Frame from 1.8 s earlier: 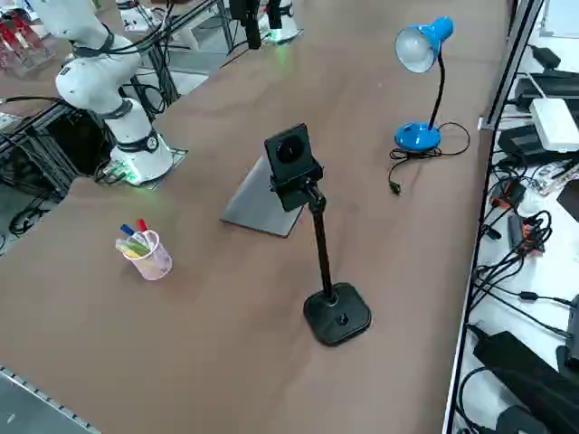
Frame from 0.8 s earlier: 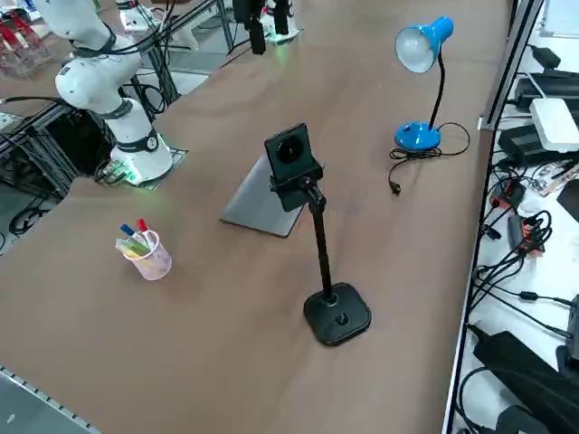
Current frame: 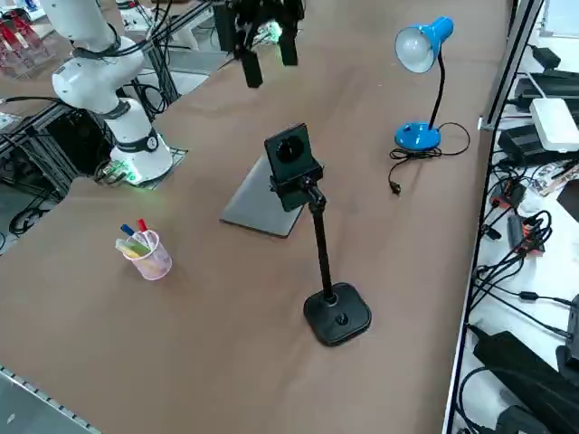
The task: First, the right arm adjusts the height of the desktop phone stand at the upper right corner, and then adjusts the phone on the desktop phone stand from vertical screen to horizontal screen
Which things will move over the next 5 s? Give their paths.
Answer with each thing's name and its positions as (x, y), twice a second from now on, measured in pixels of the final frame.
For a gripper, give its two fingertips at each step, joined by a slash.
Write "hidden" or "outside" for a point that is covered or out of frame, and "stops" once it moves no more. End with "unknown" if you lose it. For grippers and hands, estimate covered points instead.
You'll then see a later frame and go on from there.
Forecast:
dark green smartphone: (292, 167) (292, 167) (292, 167) (292, 167) (292, 167) (292, 167) (292, 168) (291, 170) (291, 173) (294, 184) (296, 193)
gripper: (255, 87)/(292, 66) (254, 122)/(298, 98) (267, 160)/(301, 142) (281, 175)/(315, 157) (288, 193)/(321, 177) (292, 200)/(325, 184) (295, 206)/(323, 193) (304, 204)/(318, 197) (306, 207)/(320, 200) (307, 217)/(321, 211) (308, 225)/(322, 219)

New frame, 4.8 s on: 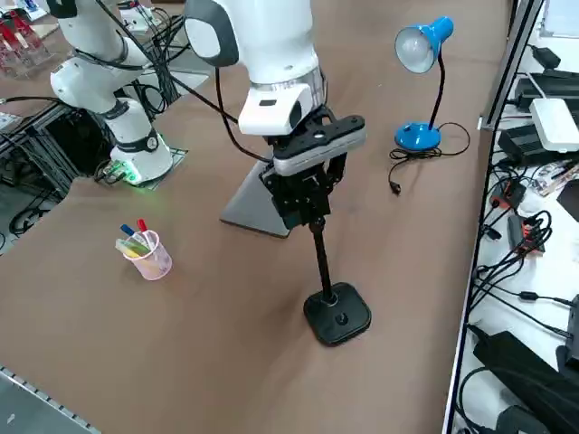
dark green smartphone: (295, 189) (296, 197) (298, 205) (299, 213) stops
gripper: (307, 221)/(321, 215) (309, 229)/(322, 224) (310, 239)/(323, 233) (310, 245)/(323, 240) (308, 251)/(326, 243) (292, 255)/(334, 238) (282, 228)/(326, 208) (299, 163)/(331, 139) (326, 140)/(340, 118) (328, 166)/(328, 144) (336, 185)/(327, 167)

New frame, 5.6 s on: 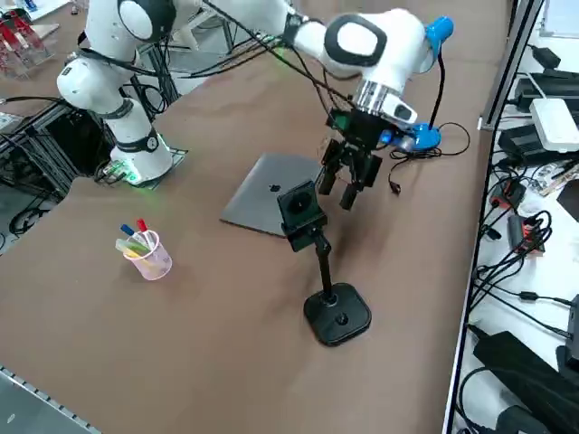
gripper: (345, 210)/(324, 196) (340, 231)/(315, 217) (325, 246)/(301, 230) (312, 257)/(290, 240) (304, 257)/(285, 241) (298, 256)/(288, 247) (301, 252)/(293, 246) (304, 250)/(296, 244) (306, 248)/(299, 242) (309, 246)/(301, 240) (314, 242)/(307, 238)

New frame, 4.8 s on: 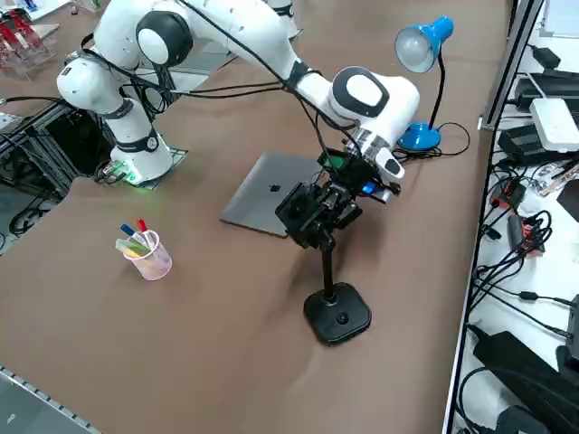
dark green smartphone: (305, 215) (303, 219) (302, 223) stops
gripper: (310, 244)/(303, 240) (318, 239)/(311, 235) (321, 236)/(314, 232) (323, 233)/(316, 229) (325, 225)/(319, 221) (324, 222)/(320, 219) (325, 219)/(321, 216) (326, 217)/(322, 214) (326, 214)/(322, 212) (327, 210)/(321, 207) (332, 204)/(318, 195)

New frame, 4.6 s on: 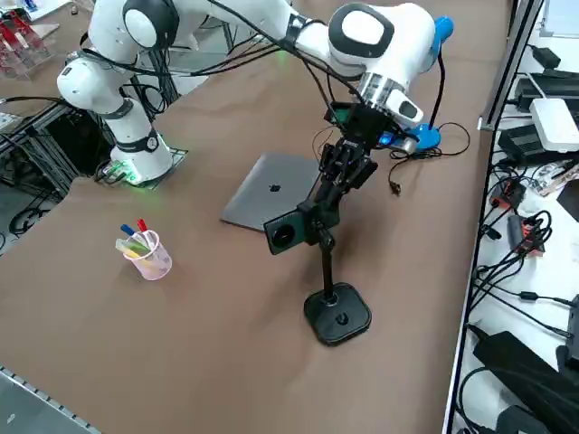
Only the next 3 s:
gripper: (326, 209)/(320, 205) (336, 202)/(317, 192) (342, 178)/(321, 164) (329, 142)/(319, 123) (319, 115)/(322, 94) (286, 91)/(300, 70) (254, 73)/(272, 52)

